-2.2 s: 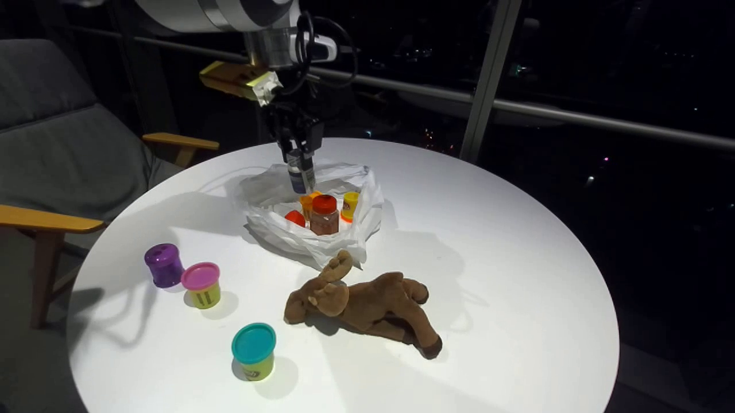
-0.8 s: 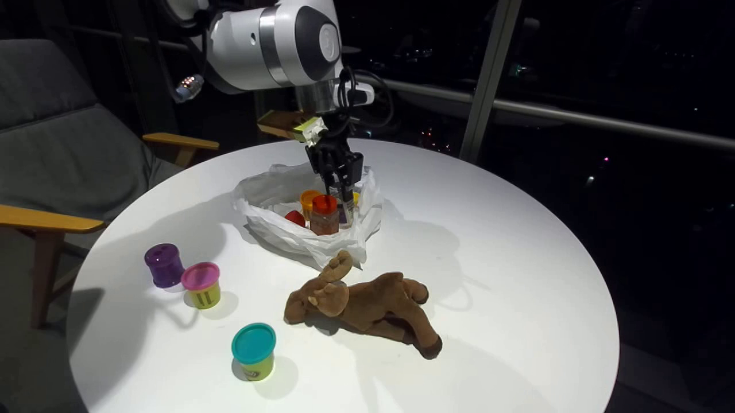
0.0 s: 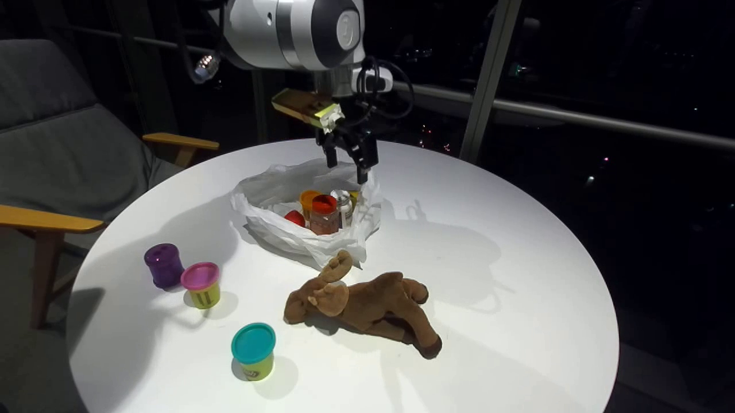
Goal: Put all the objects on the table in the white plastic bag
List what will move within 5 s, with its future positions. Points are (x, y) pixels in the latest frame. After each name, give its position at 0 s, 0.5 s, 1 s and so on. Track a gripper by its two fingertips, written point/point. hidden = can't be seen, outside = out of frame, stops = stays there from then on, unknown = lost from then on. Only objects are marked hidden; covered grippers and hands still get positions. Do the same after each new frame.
purple jar: (164, 265) (164, 265) (164, 265) (164, 265) (164, 265) (164, 265) (164, 265) (176, 260) (233, 188) (253, 179) (266, 179)
gripper: (362, 181)/(334, 167) (310, 143)/(279, 130) (223, 175)/(184, 163) (210, 226)/(162, 218) (200, 246)/(147, 241) (195, 250)/(140, 247) (189, 257)/(146, 255) (189, 255)/(160, 254) (246, 183)/(222, 181) (273, 175)/(252, 172) (270, 186)/(251, 184)

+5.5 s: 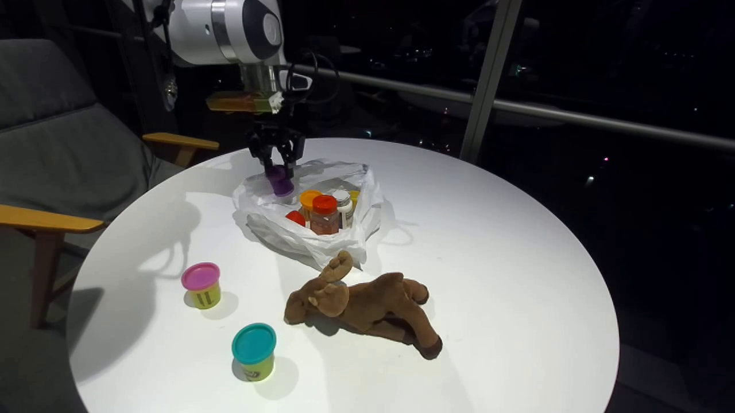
purple jar: (279, 180) (291, 202) stops
gripper: (290, 178)/(272, 176) (302, 200)/(284, 197) (313, 175)/(280, 168) (293, 140)/(259, 130) (274, 174)/(245, 159) (258, 239)/(233, 217) (231, 294)/(203, 258) (208, 260)/(176, 225) (192, 278)/(160, 242) (191, 279)/(159, 243) (197, 287)/(166, 251)

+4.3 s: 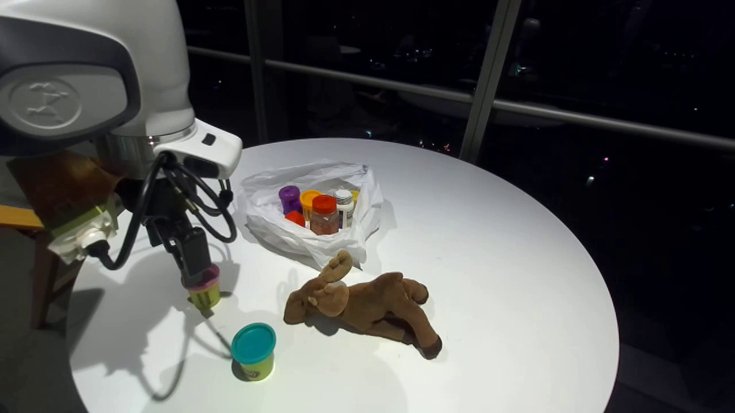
yellow tub with pink lid: (202, 286) (202, 286) (202, 286) (203, 285) (207, 282) (226, 238) (251, 179) (279, 173) (318, 167) (334, 174) (329, 190)
gripper: (191, 279)/(159, 243) (193, 283)/(162, 247) (197, 287)/(164, 252) (210, 295)/(176, 265) (206, 290)/(187, 274) (233, 253)/(214, 239) (262, 168)/(243, 159) (284, 177)/(267, 169) (328, 167)/(312, 160) (342, 178)/(327, 170) (336, 194)/(321, 185)

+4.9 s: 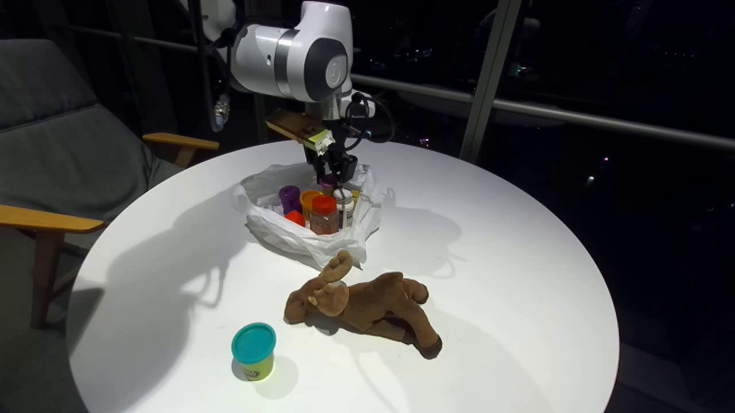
yellow tub with teal lid: (254, 351) (254, 351) (254, 351) (254, 351) (254, 351) (254, 351) (254, 351) (254, 351) (254, 351) (259, 352) (289, 296)
gripper: (337, 193)/(322, 184) (339, 186)/(313, 173) (322, 165)/(292, 154) (324, 197)/(289, 186) (312, 281)/(264, 257) (276, 375)/(217, 329) (264, 332)/(211, 293) (261, 355)/(209, 321) (268, 358)/(218, 325) (271, 370)/(238, 346) (294, 338)/(268, 321)

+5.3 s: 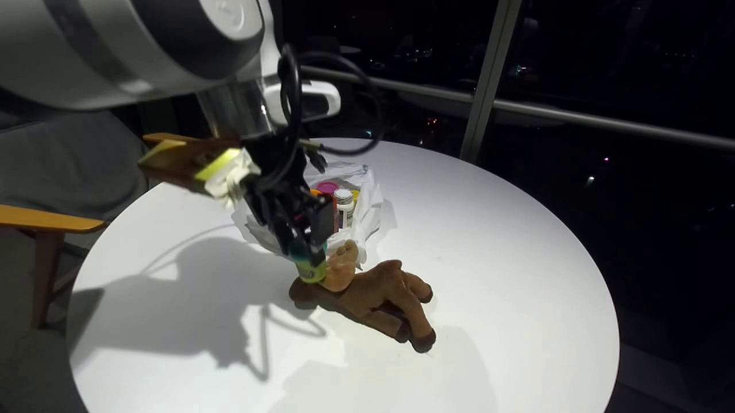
yellow tub with teal lid: (308, 258) (280, 157) (295, 158) (307, 166) (308, 180) (307, 189) (307, 192) (307, 194) hidden hidden hidden
gripper: (317, 264)/(292, 254) (286, 152)/(264, 148) (303, 157)/(284, 153) (314, 167)/(297, 163) (315, 182)/(298, 178) (314, 187)/(295, 184) (324, 175)/(292, 169) (321, 181)/(286, 174) (321, 214)/(293, 194) (338, 295)/(319, 249) (358, 307)/(357, 248)

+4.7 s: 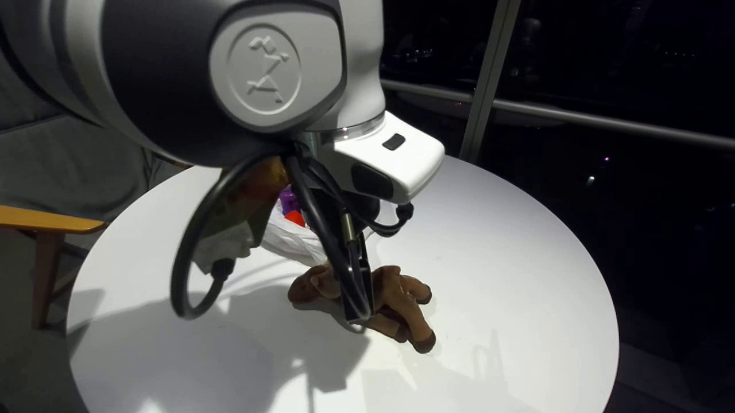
brown plush moose: (365, 298) (365, 298) (365, 298) (372, 298) (369, 254) (354, 170) (325, 129) (302, 137) (279, 145) (295, 139) (292, 157)
gripper: (358, 317)/(345, 260) (352, 292)/(355, 237) (362, 304)/(364, 253) (385, 313)/(383, 279) (411, 270)/(410, 263) (415, 168)/(412, 163) (323, 112)/(321, 108) (285, 122)/(283, 119) (297, 140)/(295, 137) (310, 134)/(308, 130) (314, 151)/(312, 148)

